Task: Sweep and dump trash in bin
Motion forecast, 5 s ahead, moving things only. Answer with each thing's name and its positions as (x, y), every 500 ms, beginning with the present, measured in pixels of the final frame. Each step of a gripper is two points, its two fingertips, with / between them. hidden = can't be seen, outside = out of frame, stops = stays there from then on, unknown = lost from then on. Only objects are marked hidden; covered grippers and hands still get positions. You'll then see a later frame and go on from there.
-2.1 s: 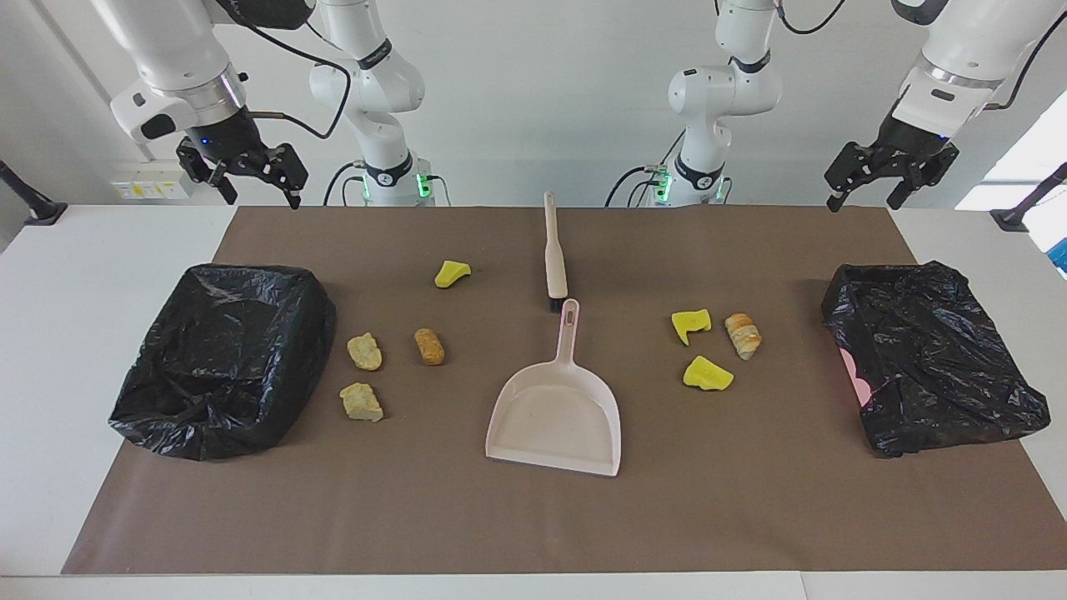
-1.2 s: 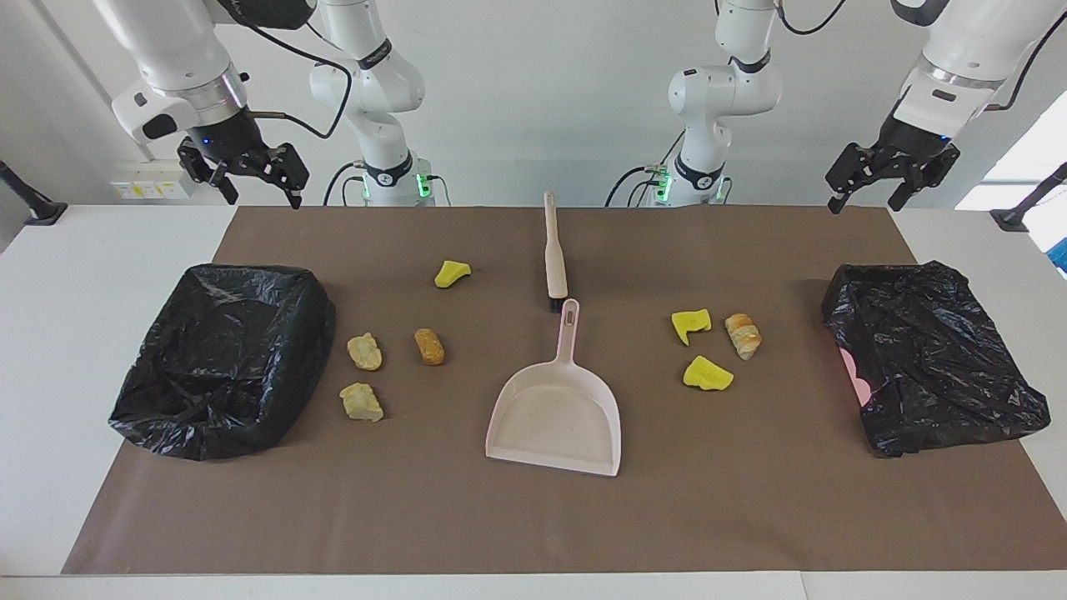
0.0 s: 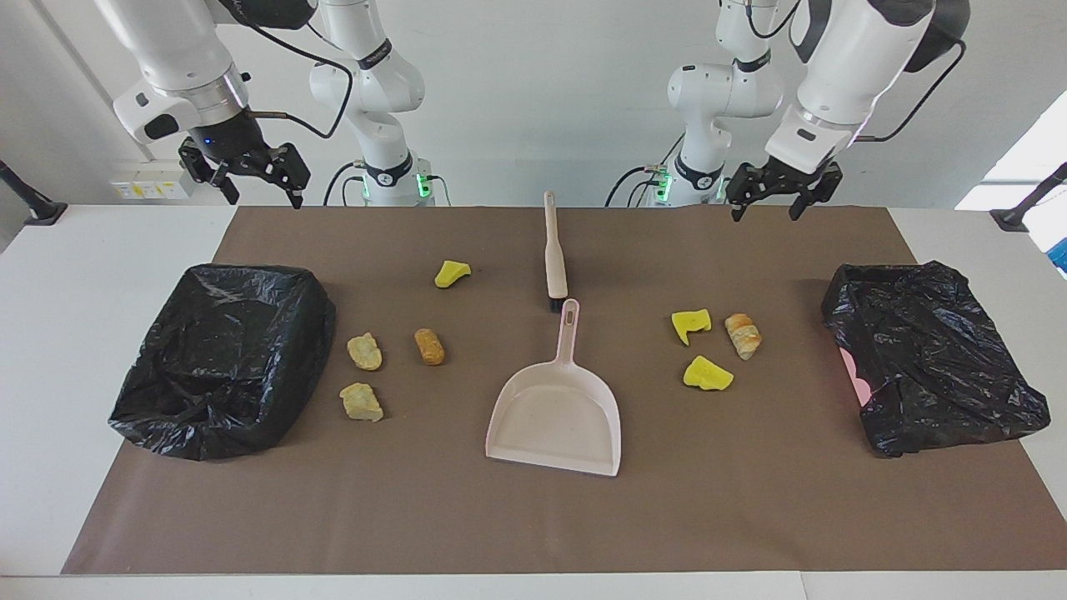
beige hand brush: (555, 258) (555, 258) (555, 258) (555, 258) (555, 258) (555, 258) (555, 258) (555, 258) hidden (579, 246) (608, 232)
robot's left gripper: (740, 218)/(793, 216) (644, 217)/(693, 214) (570, 209)/(615, 210) (533, 219)/(572, 220) (530, 221)/(568, 223) (529, 222)/(567, 224) (527, 225)/(565, 226) (545, 228)/(556, 228) (562, 228)/(573, 229) (577, 212)/(588, 213) (608, 185)/(619, 186)
robot's right gripper: (237, 200)/(296, 204) (240, 200)/(299, 204) (261, 214)/(319, 216) (294, 243)/(351, 241) (346, 280)/(401, 276) (401, 305)/(455, 301) (458, 317)/(510, 313) (509, 330)/(557, 329) (542, 336)/(588, 339) (556, 338)/(584, 340) (560, 340)/(580, 340)

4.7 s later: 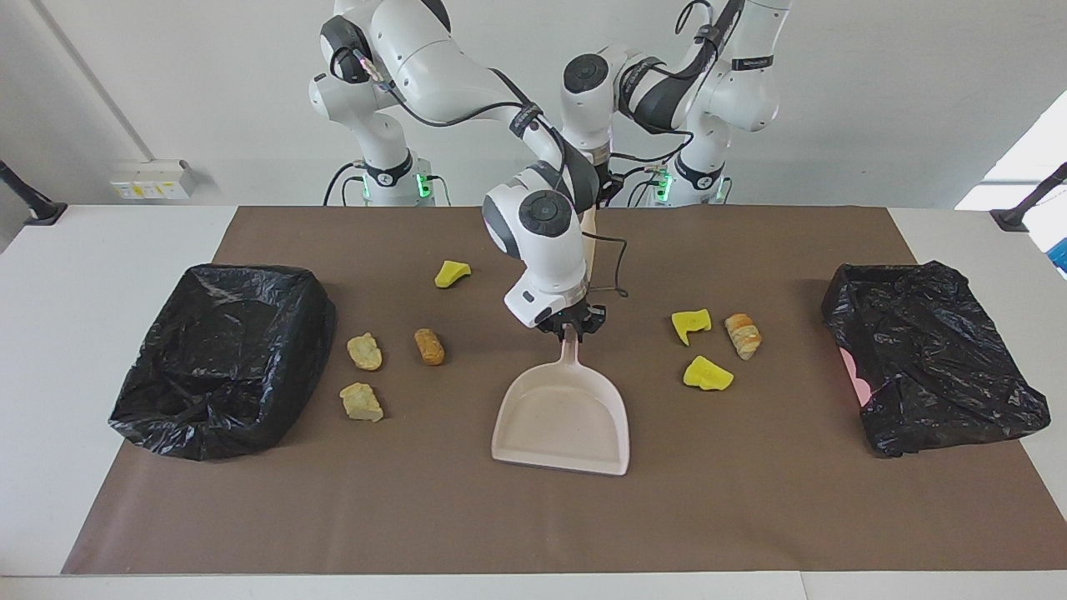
pink dustpan: (562, 410) (564, 410) (577, 409) (585, 394) (567, 367) (551, 341) (532, 312) (535, 312) (542, 317) stops
beige hand brush: (589, 238) (622, 226) (675, 237) (758, 274) (801, 297) (780, 306) (742, 321) (693, 326) (619, 307) (598, 289) (627, 264)
yellow sponge scrap with green backing: (690, 323) (690, 323) (690, 323) (690, 323) (690, 323) (690, 323) (681, 320) (656, 311) (631, 297) (626, 292) (634, 280)
yellow sponge scrap: (707, 373) (707, 373) (707, 373) (707, 373) (707, 373) (707, 373) (704, 375) (680, 382) (641, 385) stops
striped bread piece: (744, 335) (744, 335) (744, 335) (744, 335) (744, 335) (742, 335) (719, 340) (670, 344) (585, 325) (544, 312) (544, 312)
robot's left gripper: (587, 202)/(598, 203) (626, 174)/(638, 175) (687, 204)/(699, 202) (758, 252)/(770, 248) (770, 257)/(781, 254) (744, 277)/(755, 274) (691, 293)/(702, 290) (633, 282)/(644, 281) (590, 264)/(601, 264) (581, 249)/(592, 248) (608, 231)/(617, 225)
robot's right gripper: (562, 339)/(579, 340) (561, 340)/(579, 341) (566, 338)/(581, 336) (528, 326)/(542, 319) (494, 322)/(503, 310) (469, 314)/(471, 300) (466, 309)/(466, 296) (474, 317)/(474, 304) stops

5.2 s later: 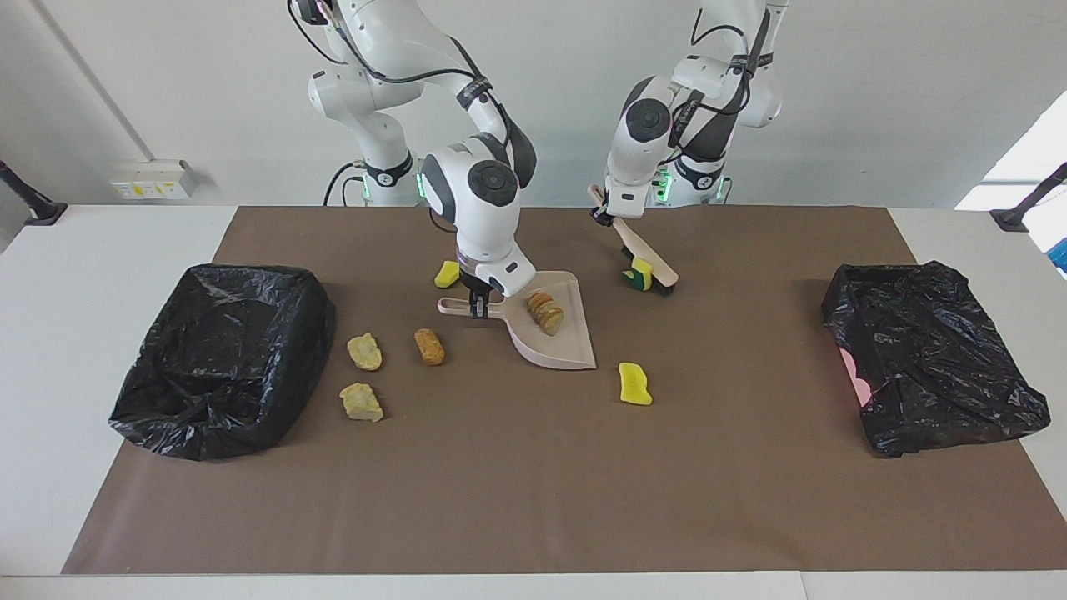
pink dustpan: (544, 318) (544, 318) (544, 318) (544, 318) (542, 318) (540, 318) (542, 318) (540, 318) (539, 320) (519, 323) (477, 317)
beige hand brush: (640, 252) (626, 273) (612, 288) (592, 297) (634, 315) (666, 365) (654, 365) (597, 321) (576, 299) (606, 291) (613, 259)
yellow sponge scrap with green backing: (638, 273) (625, 293) (599, 320) (573, 336) (570, 337) (567, 338) (567, 338) (542, 327) (524, 322) (518, 332) (477, 327)
yellow sponge scrap: (634, 383) (634, 383) (634, 383) (634, 383) (634, 383) (633, 383) (629, 372) (571, 326) (544, 306) (532, 311) (489, 304)
striped bread piece: (544, 312) (544, 312) (544, 312) (544, 312) (544, 312) (547, 310) (548, 310) (541, 301) (527, 305) (509, 311) (466, 305)
robot's left gripper: (607, 224)/(615, 218) (589, 244)/(597, 238) (572, 262)/(582, 259) (573, 255)/(584, 255) (630, 270)/(642, 273) (678, 323)/(691, 327) (676, 323)/(688, 328) (617, 278)/(627, 284) (594, 256)/(605, 262) (618, 247)/(630, 252) (616, 209)/(628, 211)
robot's right gripper: (476, 319)/(476, 306) (476, 319)/(476, 306) (476, 319)/(476, 306) (476, 319)/(476, 306) (475, 318)/(475, 305) (476, 303)/(479, 291) (477, 302)/(480, 290) (476, 302)/(480, 290) (475, 303)/(479, 291) (452, 309)/(456, 296) (407, 308)/(410, 294)

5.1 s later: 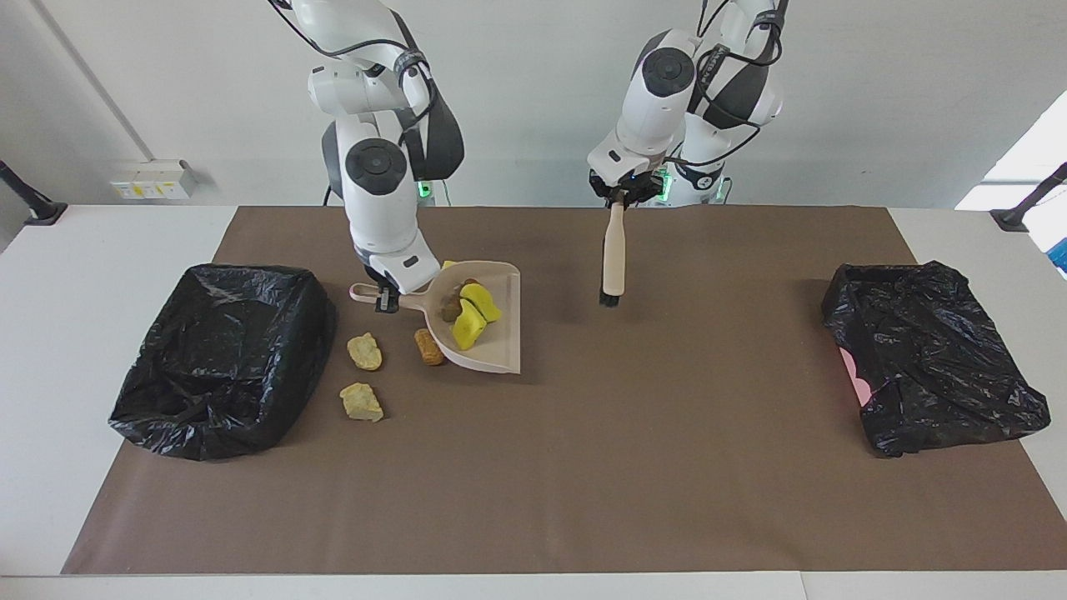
pink dustpan: (469, 315) (385, 302) (289, 289) (204, 293) (147, 306) (136, 304) (134, 300) (135, 296) (136, 291) (182, 299) (245, 308)
beige hand brush: (614, 252) (582, 256) (569, 263) (569, 270) stops
yellow sponge scrap with green backing: (469, 325) (381, 315) (282, 302) (202, 304) (148, 315) (186, 325) (213, 331) (208, 354) (197, 383) stops
yellow sponge scrap: (480, 302) (395, 290) (301, 278) (224, 281) (178, 294) (222, 304) (247, 303) (247, 302) (247, 302) hidden hidden
striped bread piece: (457, 303) (376, 293) (281, 283) (200, 284) (149, 296) (194, 297) (222, 290) (222, 288) (223, 288) hidden hidden
robot's left gripper: (610, 206)/(622, 207) (572, 216)/(584, 216) (559, 224)/(570, 224) (556, 233)/(567, 233) (552, 234)/(563, 234) (544, 237)/(567, 236) (564, 255)/(605, 249) (632, 289)/(673, 279) (719, 297)/(762, 288) (791, 276)/(839, 270) (831, 242)/(888, 236)
robot's right gripper: (393, 308)/(396, 294) (303, 309)/(304, 294) (195, 299)/(196, 284) (91, 294)/(95, 279) (27, 282)/(36, 266) (24, 275)/(31, 259) (20, 276)/(26, 259) (12, 267)/(18, 250) (14, 261)/(20, 244) (66, 277)/(73, 261) (138, 280)/(148, 266)

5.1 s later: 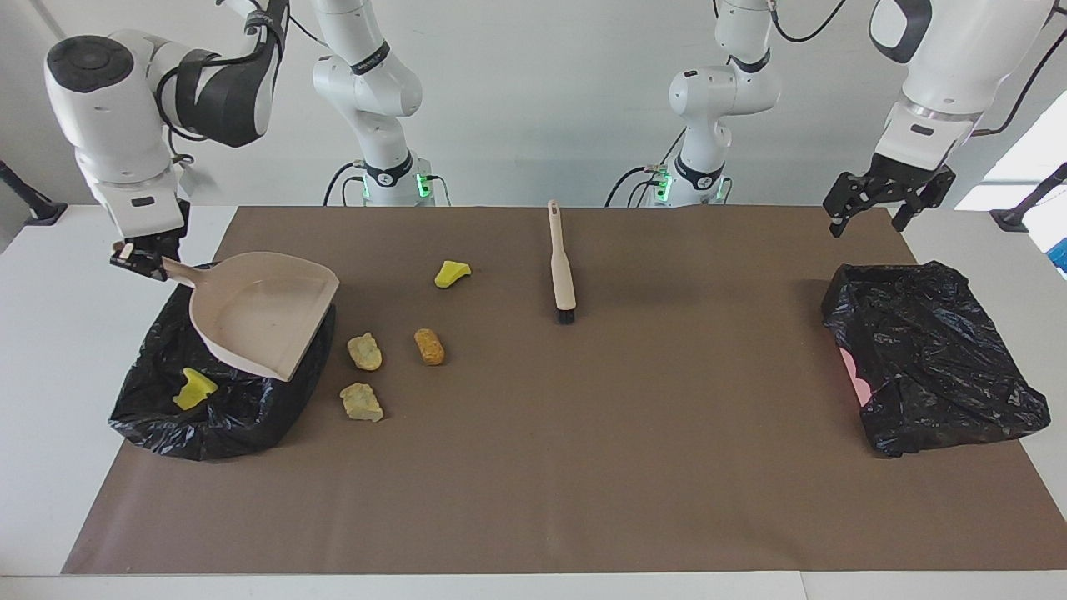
pink dustpan: (258, 310) (352, 327) (413, 342) (469, 366) (518, 387) (542, 404) (554, 415) stops
robot's left gripper: (838, 233)/(896, 226) (842, 198)/(902, 194) (835, 197)/(894, 196) (835, 197)/(894, 196) (835, 197)/(894, 196) (835, 197)/(893, 196) (835, 197)/(893, 196) (835, 197)/(893, 196) (835, 197)/(893, 196) (832, 198)/(891, 197) (807, 222)/(868, 225)
robot's right gripper: (159, 277)/(171, 263) (288, 268)/(303, 258) (379, 265)/(396, 261) (462, 284)/(479, 283) (517, 314)/(533, 313) (543, 343)/(559, 342) (532, 340)/(573, 338) (528, 284)/(576, 281) (528, 230)/(571, 228) (537, 227)/(576, 224) (539, 232)/(569, 230)

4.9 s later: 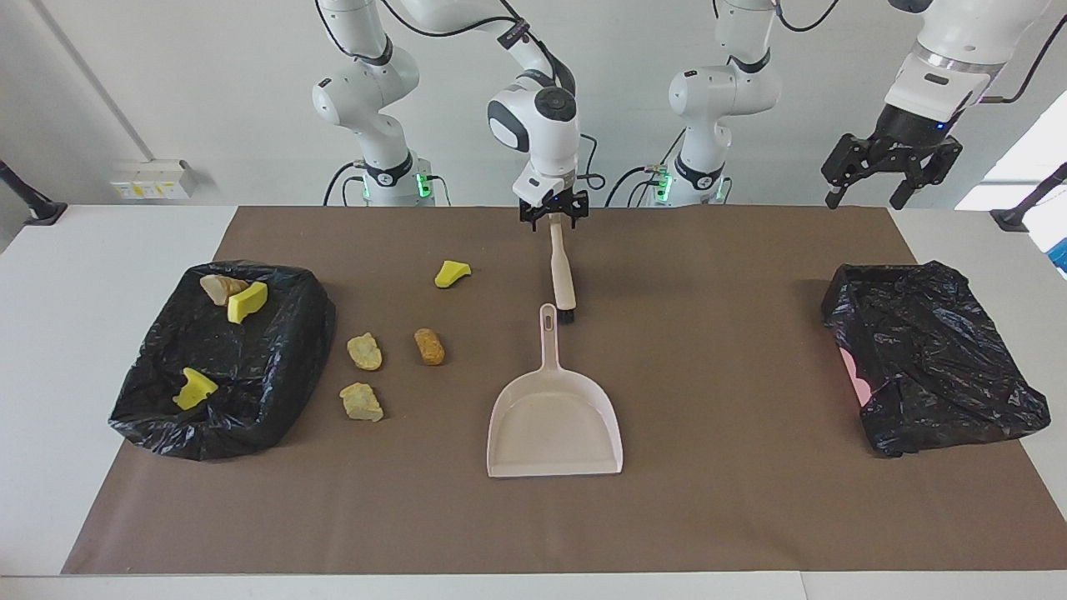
pink dustpan: (554, 415) (554, 415) (554, 415) (554, 415) (554, 415) (554, 415) (549, 418) (542, 422) (548, 418) (574, 364) (574, 342)
beige hand brush: (562, 270) (562, 270) (562, 270) (535, 270) (505, 263) (411, 282) (347, 312) (332, 328) (342, 331) (413, 336) (447, 328)
pale yellow food chunk: (363, 352) (363, 352) (363, 352) (363, 352) (363, 352) (363, 352) (363, 352) (363, 352) (371, 351) (435, 350) (469, 343)
pale yellow food chunk: (360, 402) (360, 402) (360, 402) (360, 402) (360, 402) (360, 402) (360, 402) (360, 402) (363, 403) (390, 415) (390, 415)
brown nugget: (429, 347) (429, 347) (429, 347) (429, 347) (429, 347) (429, 347) (429, 347) (429, 347) (431, 346) (457, 342) (490, 338)
robot's left gripper: (816, 217)/(877, 219) (735, 280)/(794, 284) (643, 319)/(697, 325) (561, 341)/(611, 348) (547, 341)/(596, 348) (528, 333)/(573, 341) (539, 332)/(568, 336) (573, 339)/(589, 344) (637, 334)/(650, 344) (644, 313)/(653, 327) (644, 296)/(651, 309)
robot's right gripper: (539, 232)/(569, 229) (547, 236)/(565, 234) (552, 237)/(563, 236) (527, 228)/(538, 229) (462, 218)/(474, 220) (383, 247)/(395, 250) (338, 263)/(351, 265) (335, 288)/(348, 290) (360, 300)/(373, 300) (406, 292)/(418, 291) (449, 283)/(461, 283)

